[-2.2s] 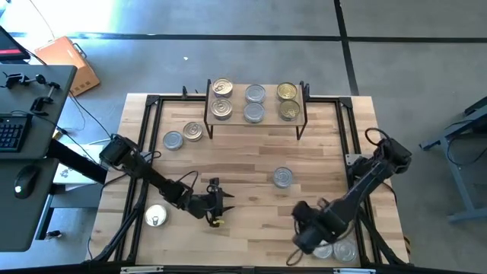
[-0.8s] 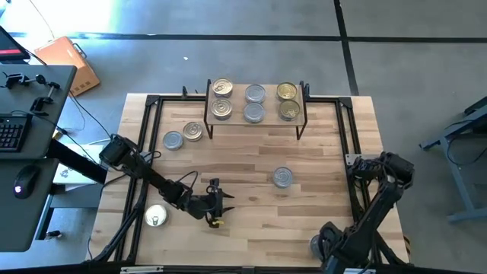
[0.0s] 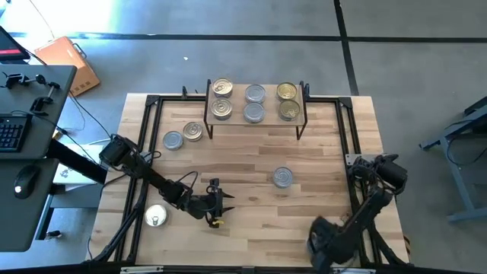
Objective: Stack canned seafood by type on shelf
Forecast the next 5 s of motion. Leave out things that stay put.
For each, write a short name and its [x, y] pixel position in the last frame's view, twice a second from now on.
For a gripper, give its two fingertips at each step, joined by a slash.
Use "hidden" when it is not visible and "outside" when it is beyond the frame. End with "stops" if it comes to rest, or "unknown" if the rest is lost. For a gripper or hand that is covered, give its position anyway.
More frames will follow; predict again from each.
silver can: hidden [331, 227] hidden hidden hidden [248, 201] [247, 202] [245, 204] [243, 203] [243, 201] [242, 199]
robot's right gripper: [334, 233]/[334, 233] [315, 205]/[315, 205] [336, 223]/[336, 223] [315, 220]/[315, 220] [261, 205]/[261, 205] [246, 207]/[246, 207] [261, 195]/[261, 195] [256, 212]/[256, 212] [245, 227]/[245, 222] [241, 218]/[240, 212] [242, 210]/[242, 205]

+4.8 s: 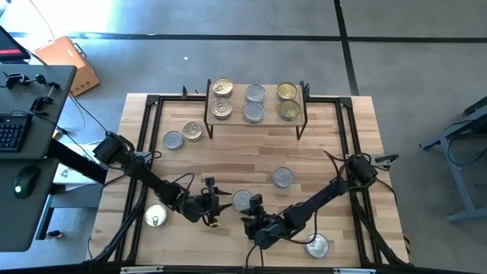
silver can: [243, 200] [242, 198] [241, 196] [238, 193] [239, 192] [241, 192] [242, 192] [243, 196] [243, 196] [249, 203] [253, 146]
robot's left gripper: [232, 195]/[233, 203] [232, 195]/[232, 204] [230, 208]/[228, 215] [232, 201]/[230, 207] [235, 196]/[232, 202] [237, 197]/[236, 200] [239, 203]/[239, 203] [241, 205]/[241, 205] [241, 203]/[241, 203] [229, 193]/[229, 194] [217, 191]/[217, 191]
robot's right gripper: [241, 216]/[240, 211] [241, 208]/[241, 208] [238, 206]/[238, 206] [234, 202]/[234, 202] [233, 206]/[233, 206] [240, 230]/[240, 230] [247, 232]/[247, 229] [249, 216]/[247, 203] [242, 204]/[242, 194] [249, 206]/[249, 200] [253, 148]/[255, 142]

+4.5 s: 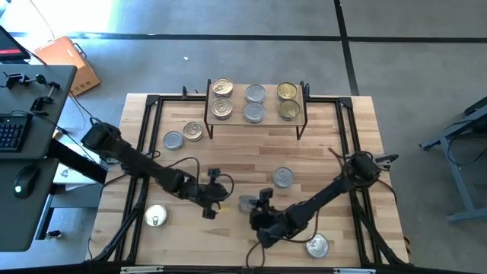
silver can: [249, 203] [253, 146] [256, 88] stops
robot's left gripper: [229, 193]/[229, 194] [217, 191]/[217, 191] [227, 185]/[227, 185] [230, 174]/[230, 174] [229, 177]/[229, 177] [229, 178]/[229, 178] [229, 178]/[229, 178] [228, 182]/[228, 182] [228, 187]/[228, 187] [209, 174]/[209, 174] [180, 142]/[180, 142]
robot's right gripper: [249, 206]/[249, 200] [253, 148]/[255, 142] [256, 95]/[257, 89] [255, 93]/[255, 86] [255, 95]/[256, 87] [254, 97]/[255, 89] [254, 95]/[256, 87] [249, 168]/[247, 159] [269, 184]/[270, 175] [256, 184]/[259, 175] [243, 178]/[244, 170]

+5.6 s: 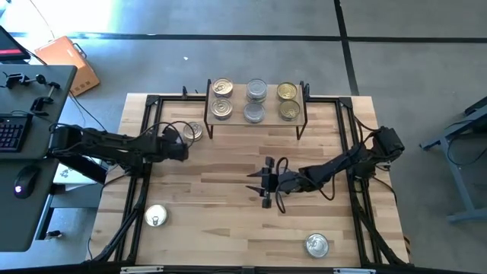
silver can: [176, 141] [204, 174] [209, 180] [209, 180] [209, 179] [209, 179] [210, 177] [210, 176] [208, 178] [213, 175] [231, 153]
robot's left gripper: [172, 142]/[172, 142] [202, 176]/[202, 176] [207, 175]/[207, 175] [204, 171]/[204, 171] stops
robot's right gripper: [246, 186]/[247, 177] [246, 186]/[247, 177] [235, 194]/[234, 186] [216, 195]/[212, 186] [212, 187]/[209, 181] [215, 188]/[209, 178] [218, 187]/[210, 177] [218, 186]/[210, 176] [213, 182]/[208, 172] [215, 179]/[213, 173] [240, 156]/[240, 150]

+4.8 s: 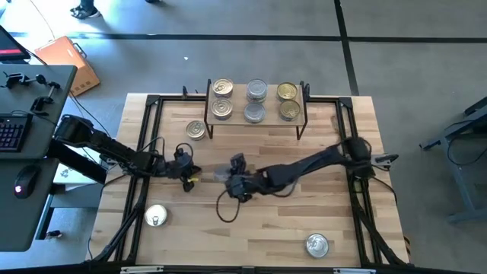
silver can: [223, 174] [243, 121] [250, 107] [253, 108] stops
robot's right gripper: [228, 175]/[227, 170] [249, 126]/[249, 119] [254, 112]/[255, 105] [257, 115]/[257, 108] [258, 116]/[259, 104] [257, 118]/[259, 106] [255, 118]/[258, 103] [257, 146]/[257, 131] [274, 174]/[276, 160] [271, 190]/[274, 179] [279, 189]/[280, 180]

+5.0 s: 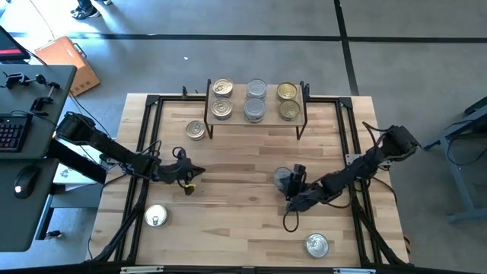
ridged silver can: [283, 177] [281, 175] [265, 179] [253, 182] [246, 184] [246, 185] [246, 186] [247, 184] [259, 164] [280, 102] [285, 86]
robot's left gripper: [206, 170]/[206, 170] [205, 175]/[205, 175] [213, 183]/[213, 183] [232, 182]/[230, 189] [246, 177]/[244, 187] [244, 181]/[243, 187] [244, 181]/[243, 187] [243, 181]/[242, 188] [236, 176]/[235, 186] stops
robot's right gripper: [279, 189]/[280, 180] [278, 184]/[278, 184] [262, 186]/[262, 186] [247, 183]/[247, 183] [242, 184]/[242, 184] [241, 190]/[241, 181] [246, 192]/[246, 179] [246, 192]/[245, 186] [259, 176]/[259, 170] [279, 105]/[281, 99] [283, 94]/[284, 87]

